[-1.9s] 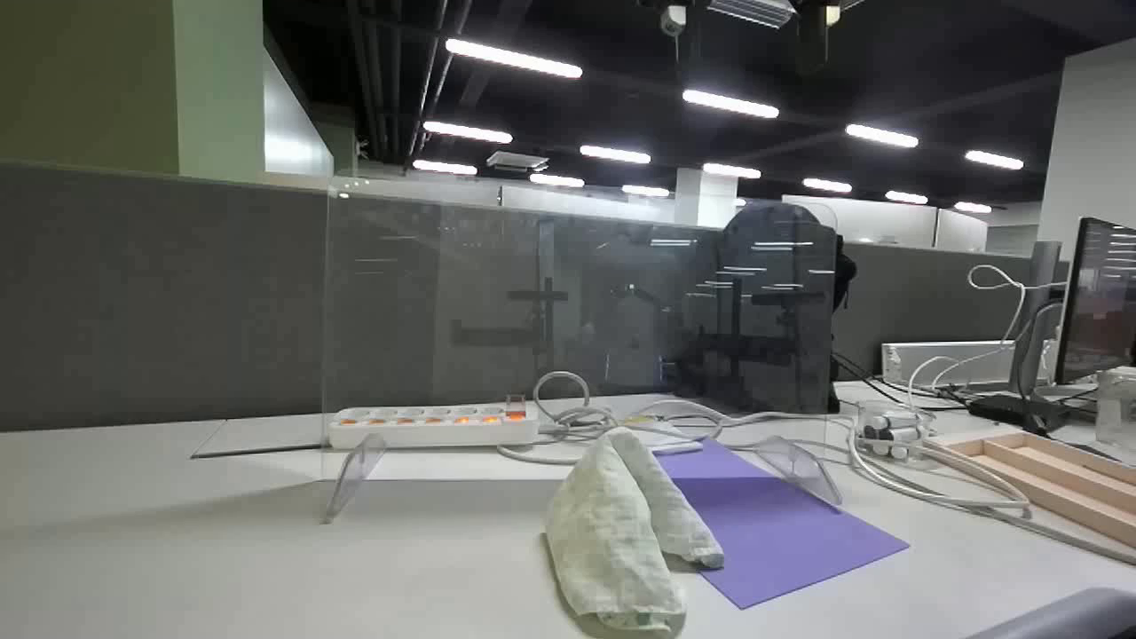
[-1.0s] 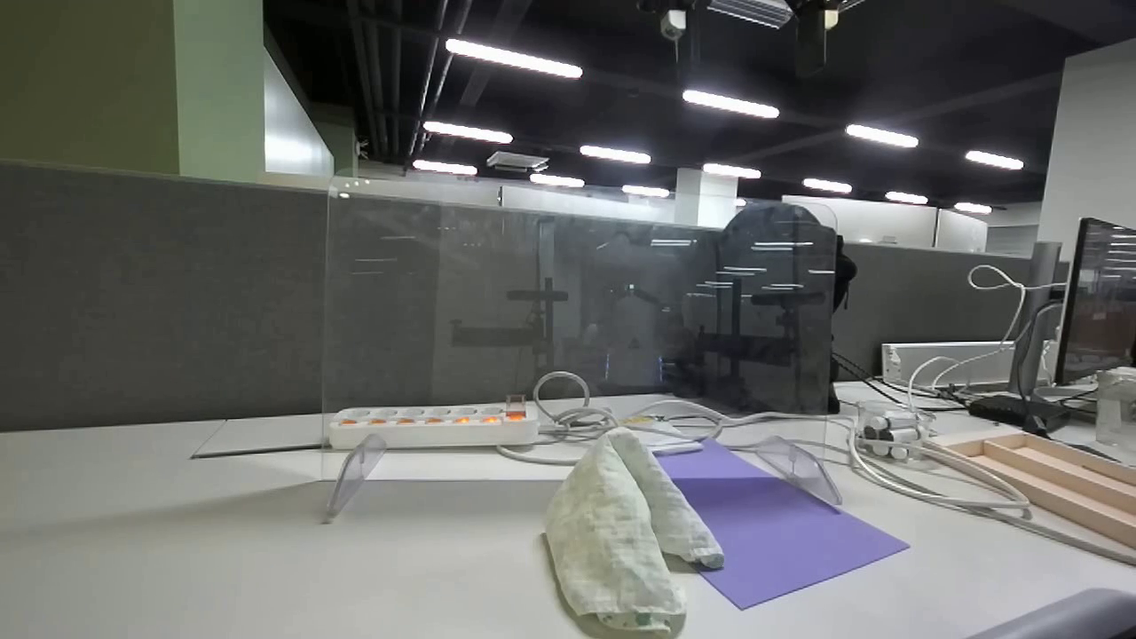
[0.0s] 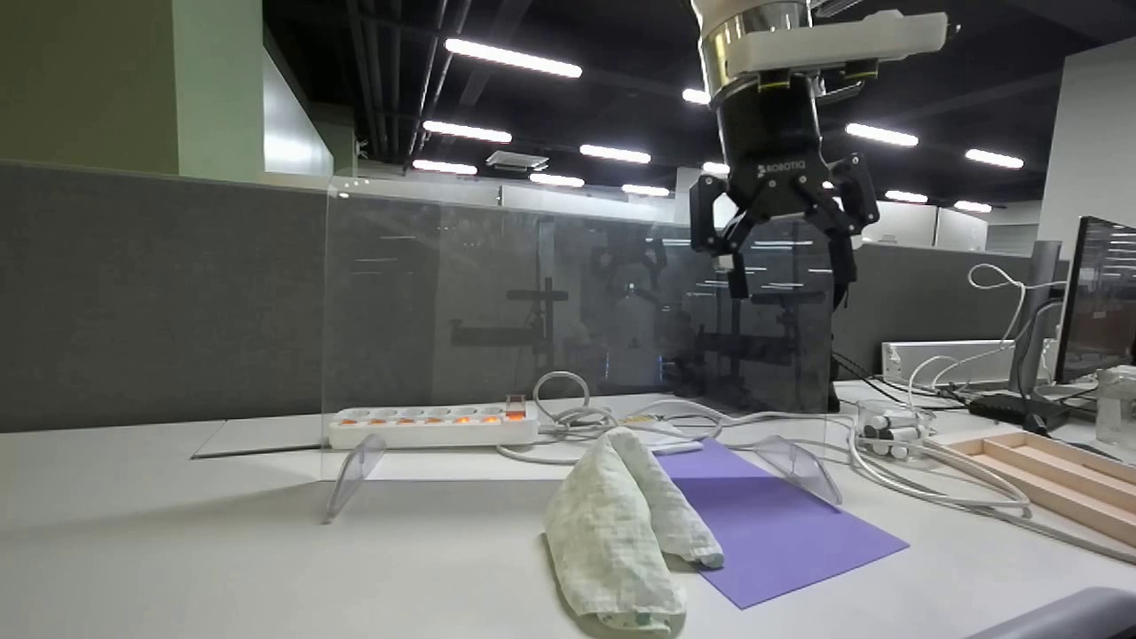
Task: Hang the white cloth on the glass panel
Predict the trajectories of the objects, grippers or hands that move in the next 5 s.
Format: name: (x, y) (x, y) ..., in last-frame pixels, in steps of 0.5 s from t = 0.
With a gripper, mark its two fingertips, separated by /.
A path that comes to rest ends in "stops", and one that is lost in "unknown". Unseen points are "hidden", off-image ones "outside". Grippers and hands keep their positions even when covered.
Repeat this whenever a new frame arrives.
gripper: (840, 283)/(745, 298) (837, 303)/(743, 318) (799, 387)/(706, 395) (768, 466)/(676, 477) (729, 498)/(642, 517) (714, 514)/(646, 530) (694, 531)/(671, 537) (703, 528)/(655, 540) (697, 509)/(618, 530) (712, 478)/(641, 503) (733, 460)/(668, 490)

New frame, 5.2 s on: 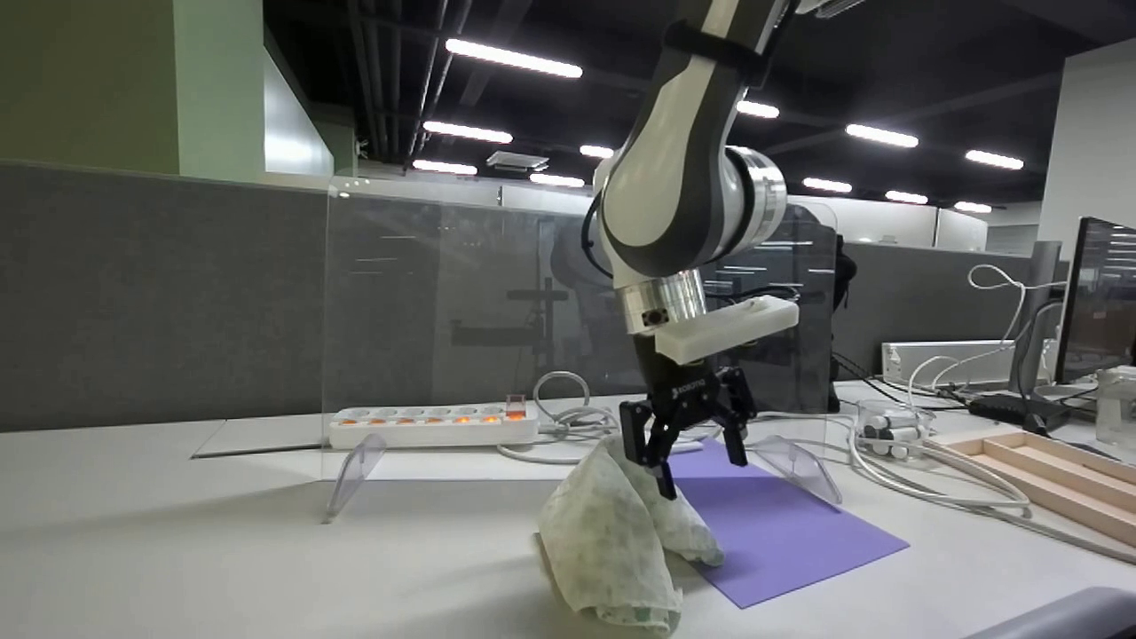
white patterned cloth: (623, 532) (623, 532) (623, 533) (623, 535) (623, 536) (623, 539) (624, 544) (626, 552) (617, 528) (588, 419) (568, 339)
gripper: (735, 465)/(672, 496) (720, 480)/(685, 502) (695, 501)/(690, 505) (669, 505)/(669, 505) (607, 463)/(606, 463) (630, 460)/(598, 478) (666, 473)/(611, 508) (648, 506)/(621, 523) (620, 514)/(618, 515) (592, 386)/(590, 387) (564, 259)/(562, 259)

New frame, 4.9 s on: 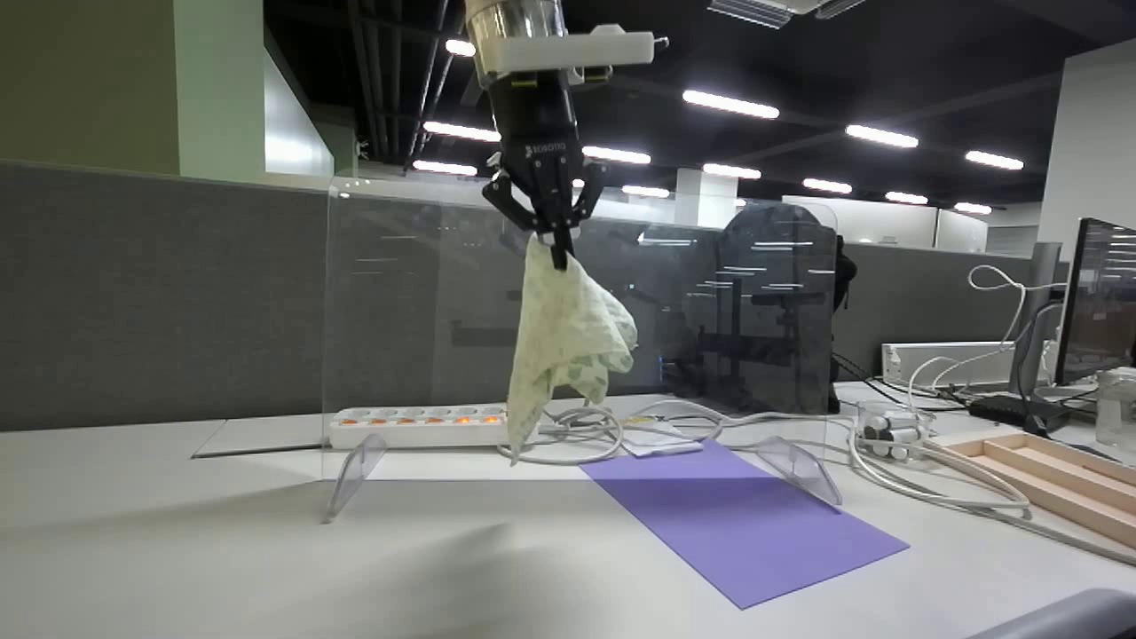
white patterned cloth: (566, 339) (571, 332) (536, 259) (498, 182) (471, 115) (475, 79) (492, 102) (499, 129) (509, 138) (515, 146) (522, 155)
gripper: (564, 266)/(562, 266) (563, 266)/(561, 266) (536, 198)/(534, 198) (505, 119)/(503, 119) (476, 41)/(474, 41) (496, 16)/(494, 16) (510, 43)/(508, 44) (524, 78)/(523, 78) (548, 90)/(546, 90) (553, 98)/(552, 98) (551, 99)/(549, 99)

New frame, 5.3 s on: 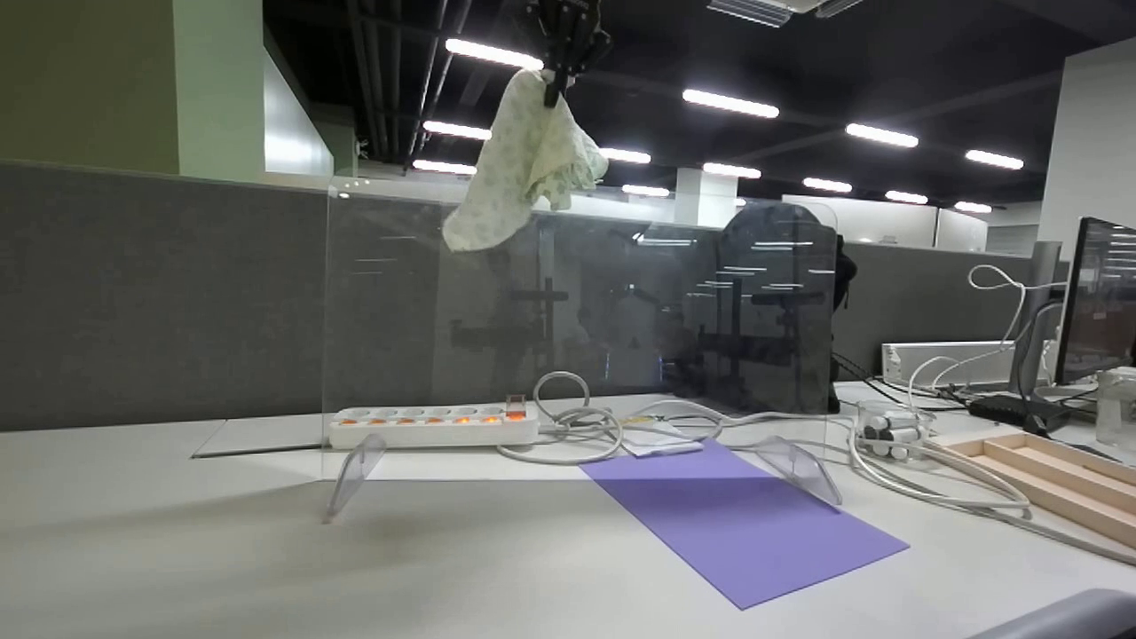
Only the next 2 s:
white patterned cloth: (525, 160) (572, 174) (596, 172) (597, 212) (598, 252)
gripper: (554, 108)/(552, 108) (585, 112)/(584, 112) (606, 114)/(605, 113) (608, 138)/(607, 137) (614, 145)/(597, 135)

